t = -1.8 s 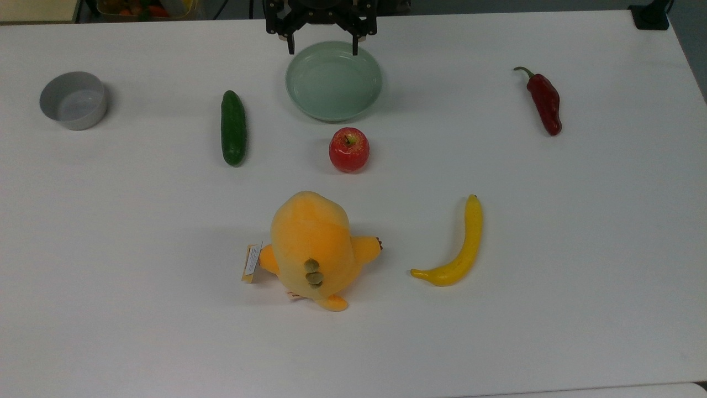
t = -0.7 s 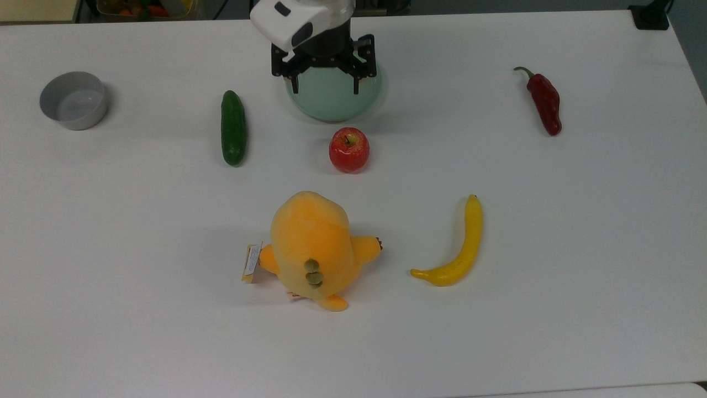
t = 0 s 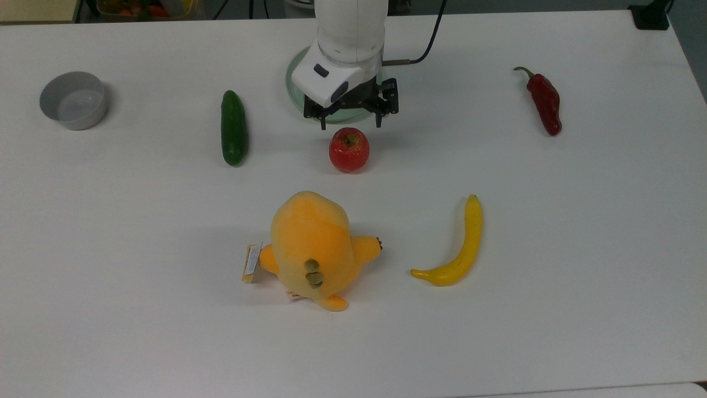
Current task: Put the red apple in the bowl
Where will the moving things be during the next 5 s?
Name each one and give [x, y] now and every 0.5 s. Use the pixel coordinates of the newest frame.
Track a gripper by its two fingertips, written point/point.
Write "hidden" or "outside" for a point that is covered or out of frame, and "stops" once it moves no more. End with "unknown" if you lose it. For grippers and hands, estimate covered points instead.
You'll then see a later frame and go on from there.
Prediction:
red apple: [349, 149] [349, 149] [349, 150] [351, 150] [354, 151] [352, 151] [349, 148] [339, 135] [320, 104] [246, 79] [132, 61]
gripper: [325, 125]/[375, 123] [330, 138]/[378, 134] [333, 141]/[380, 137] [330, 142]/[377, 138] [330, 144]/[376, 140] [336, 145]/[368, 143] [335, 146]/[368, 143] [321, 131]/[356, 130] [304, 95]/[342, 95] [232, 68]/[271, 75] [107, 45]/[141, 59]

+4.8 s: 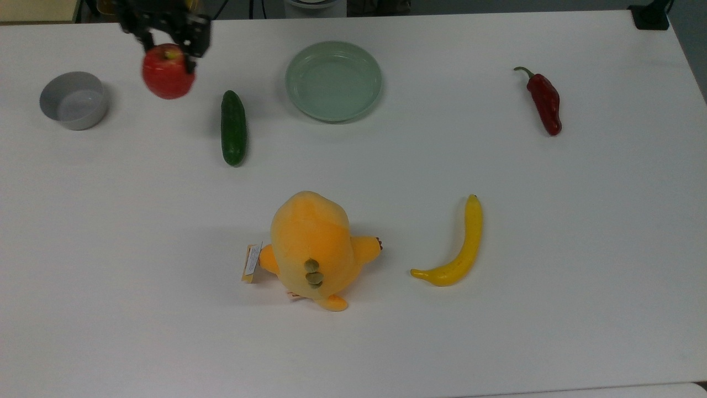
red apple: [168, 71] [82, 50] [53, 82] [64, 94] [72, 92] [67, 91] stops
gripper: [151, 57]/[188, 69] [62, 33]/[95, 48] [40, 70]/[71, 85] [52, 80]/[83, 95] [56, 76]/[93, 92] [51, 72]/[95, 91] [52, 67]/[97, 88] [136, 53]/[186, 70] [255, 58]/[311, 68] [276, 61]/[333, 67] [288, 60]/[345, 62]

